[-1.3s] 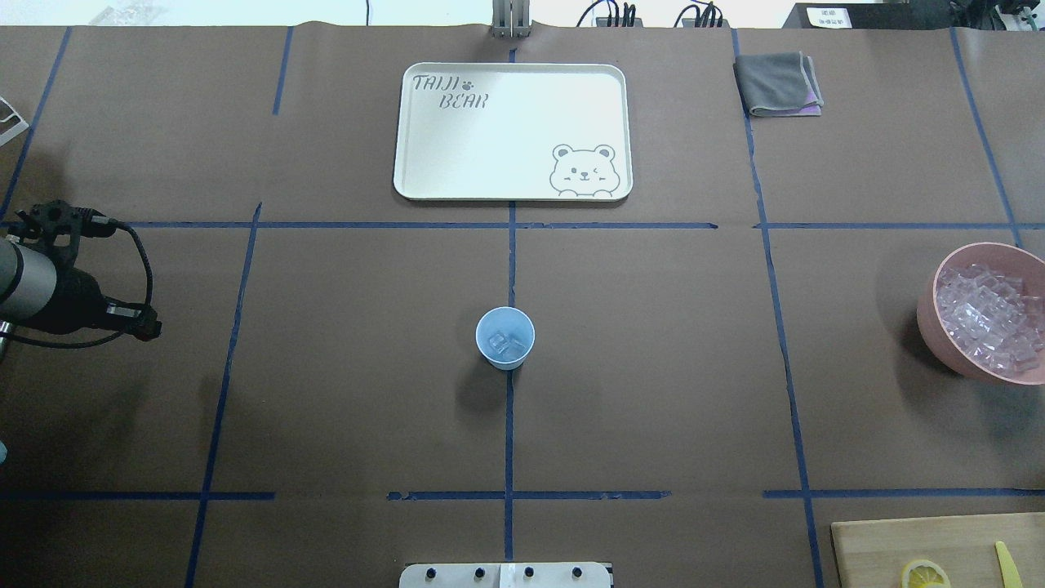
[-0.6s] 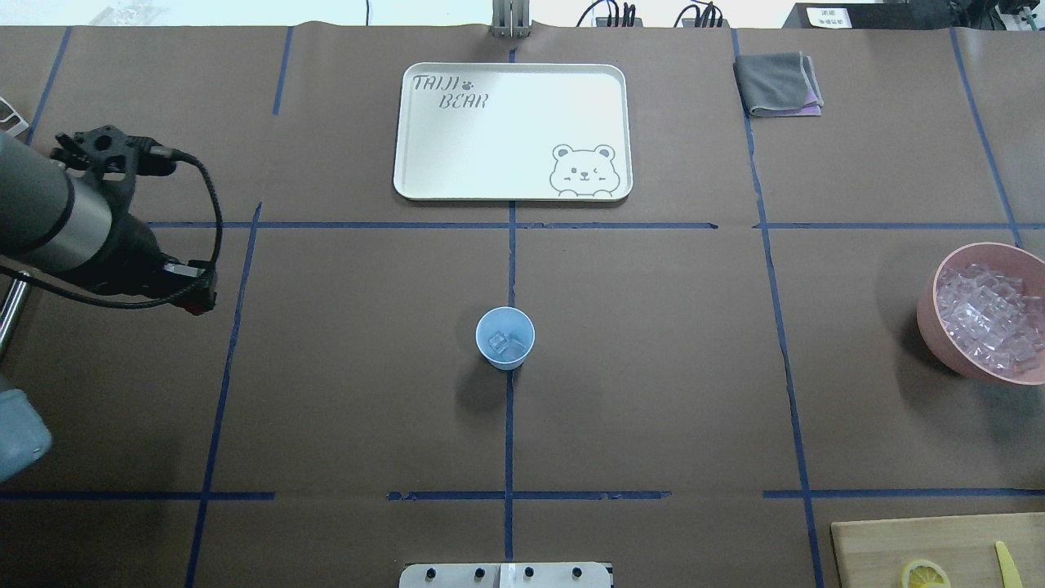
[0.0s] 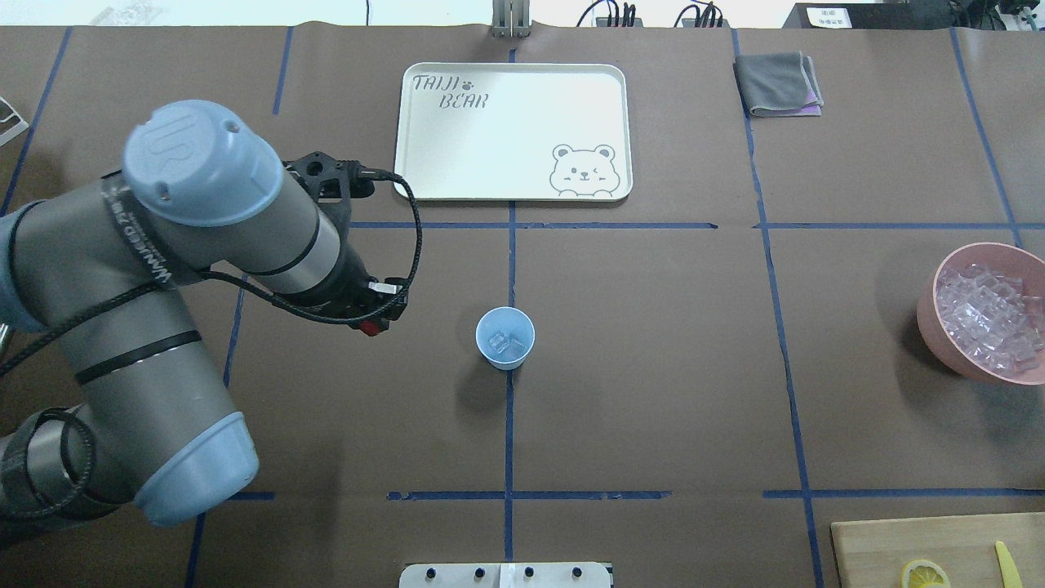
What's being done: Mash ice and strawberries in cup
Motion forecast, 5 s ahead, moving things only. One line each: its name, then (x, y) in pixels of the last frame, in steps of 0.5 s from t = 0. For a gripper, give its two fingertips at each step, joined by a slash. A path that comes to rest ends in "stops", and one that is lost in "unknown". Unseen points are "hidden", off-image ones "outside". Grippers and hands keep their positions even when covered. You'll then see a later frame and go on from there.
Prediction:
red strawberry: (372, 325) (414, 330) (455, 335) (497, 339) stops
robot's left gripper: (358, 306)/(382, 306) (449, 289)/(473, 287) (488, 300)/(511, 298) (479, 305)/(524, 302) (427, 293)/(498, 290) (259, 240)/(329, 251) (35, 173)/(100, 192) outside outside outside/(22, 294) outside/(33, 308)

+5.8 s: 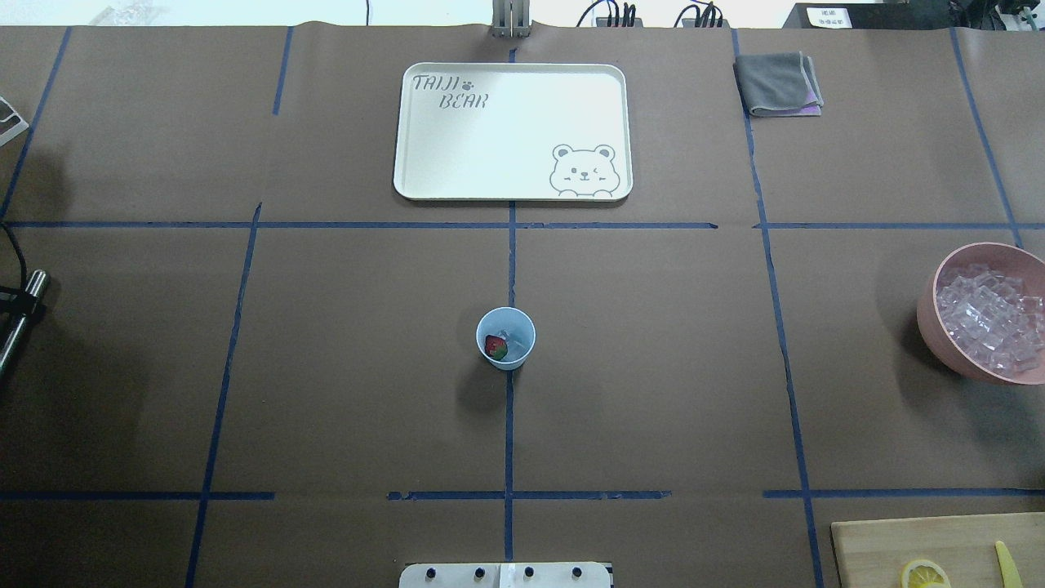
steel muddler with black tip: (15, 335) (62, 277) (141, 199) (239, 169) (339, 162) (424, 224) (480, 268) (501, 282) (510, 292) (508, 303) (515, 298)
robot's left gripper: (23, 305)/(39, 307) (72, 245)/(87, 250) (158, 151)/(170, 161) (267, 84)/(277, 98) (366, 113)/(372, 133) (466, 186)/(475, 208) (495, 214)/(506, 234) (514, 226)/(526, 245) (522, 236)/(534, 254) (520, 257)/(531, 274) (525, 250)/(537, 268)

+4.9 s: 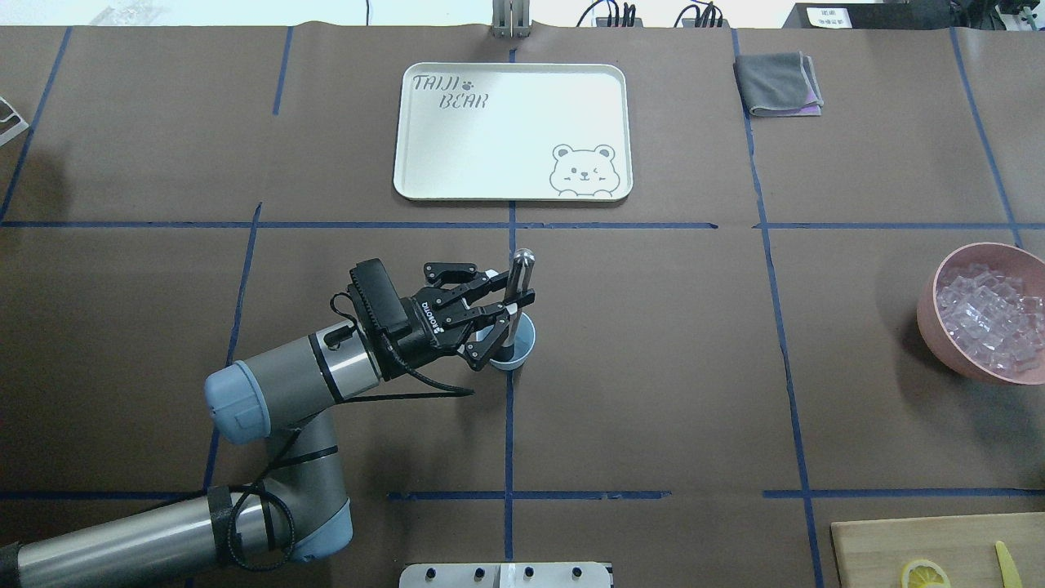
steel muddler with black tip: (513, 305) (522, 276) (532, 247) (493, 234) (405, 239) (316, 243) hidden hidden hidden hidden hidden
robot's left gripper: (525, 255)/(536, 273) (526, 222)/(538, 240) (548, 187)/(564, 207) (520, 198)/(538, 218) (439, 200)/(455, 218) (279, 186)/(296, 200) (88, 166)/(112, 175) outside outside/(1, 208) outside (12, 248)/(32, 248)

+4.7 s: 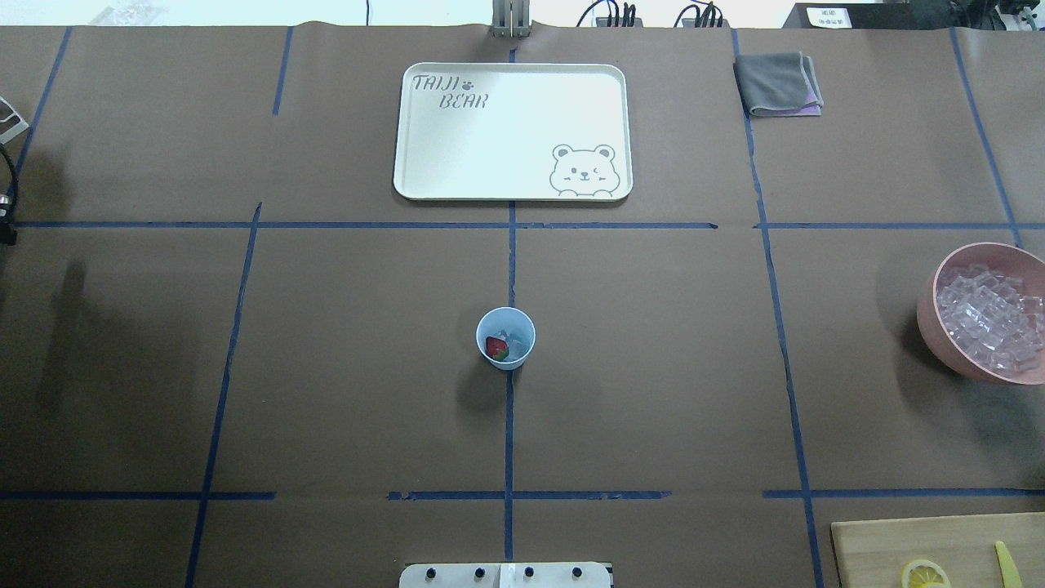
robot's left gripper: outside/(7, 234) (25, 258)/(45, 260) (28, 271)/(47, 272) (9, 269)/(61, 273) (9, 267)/(66, 274) outside outside outside outside outside outside

